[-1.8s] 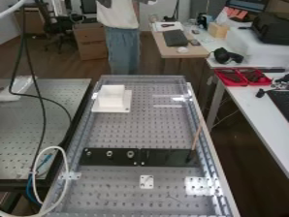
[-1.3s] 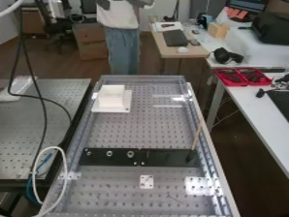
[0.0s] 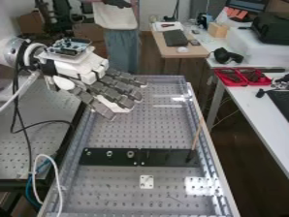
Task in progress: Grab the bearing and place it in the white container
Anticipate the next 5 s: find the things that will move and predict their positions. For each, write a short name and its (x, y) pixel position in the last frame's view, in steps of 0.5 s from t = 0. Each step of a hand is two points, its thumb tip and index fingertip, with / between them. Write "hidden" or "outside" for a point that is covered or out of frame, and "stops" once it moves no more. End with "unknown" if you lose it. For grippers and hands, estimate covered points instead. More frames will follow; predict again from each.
five-fingered robot hand: (113, 91)/(146, 85) (116, 108)/(141, 110) (120, 121)/(133, 123) (123, 131)/(131, 131) (127, 138)/(134, 138) (130, 144)/(137, 144) (130, 148)/(137, 148) (129, 151)/(136, 151) (128, 152)/(136, 151) stops
human hand in black glove on the left: (124, 4)/(131, 6) (126, 12)/(133, 15) (128, 18)/(134, 19) (130, 23)/(136, 24) (131, 28)/(138, 29) (133, 32)/(140, 32) (133, 34)/(140, 34) (132, 35)/(140, 35) (132, 36)/(139, 35) stops

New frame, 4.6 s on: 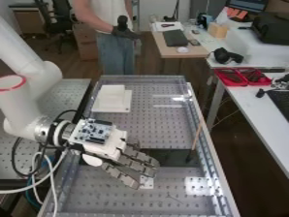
five-fingered robot hand: (129, 153)/(136, 152) (129, 154)/(136, 153) (129, 154)/(136, 153) (129, 154)/(136, 153) (129, 155)/(136, 153) (129, 155)/(136, 154) (129, 155)/(136, 154) (131, 152)/(137, 151) (133, 140)/(140, 139) (131, 119)/(138, 117) (126, 96)/(134, 94)
human hand in black glove on the left: (133, 37)/(140, 37) (133, 37)/(140, 37) (133, 37)/(140, 37) (133, 37)/(140, 37) (133, 37)/(140, 38) (134, 37)/(140, 38) (134, 37)/(141, 37) (135, 34)/(141, 34) (135, 28)/(142, 28) (132, 19)/(139, 19) (129, 12)/(136, 12)

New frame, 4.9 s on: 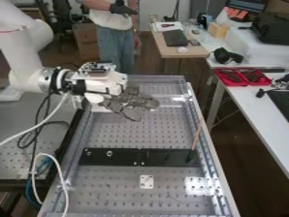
five-fingered robot hand: (128, 99)/(136, 97) (118, 84)/(126, 82) (115, 81)/(122, 79) (112, 78)/(119, 77) (112, 88)/(120, 86) (113, 76)/(127, 72) (125, 44)/(148, 37) (132, 43)/(157, 36) (138, 42)/(165, 35) stops
human hand in black glove on the left: (131, 13)/(137, 13) (123, 9)/(129, 10) (121, 12)/(127, 13) (119, 15)/(126, 15) (119, 14)/(126, 14) (119, 2)/(126, 2) outside outside outside outside outside
human hand, bare on the right: (135, 45)/(136, 48) (128, 44)/(130, 47) (123, 43)/(125, 46) (119, 43)/(121, 46) (126, 43)/(128, 47) (146, 33)/(151, 34) (166, 39)/(174, 38) (162, 35)/(171, 35) (159, 32)/(167, 32) stops

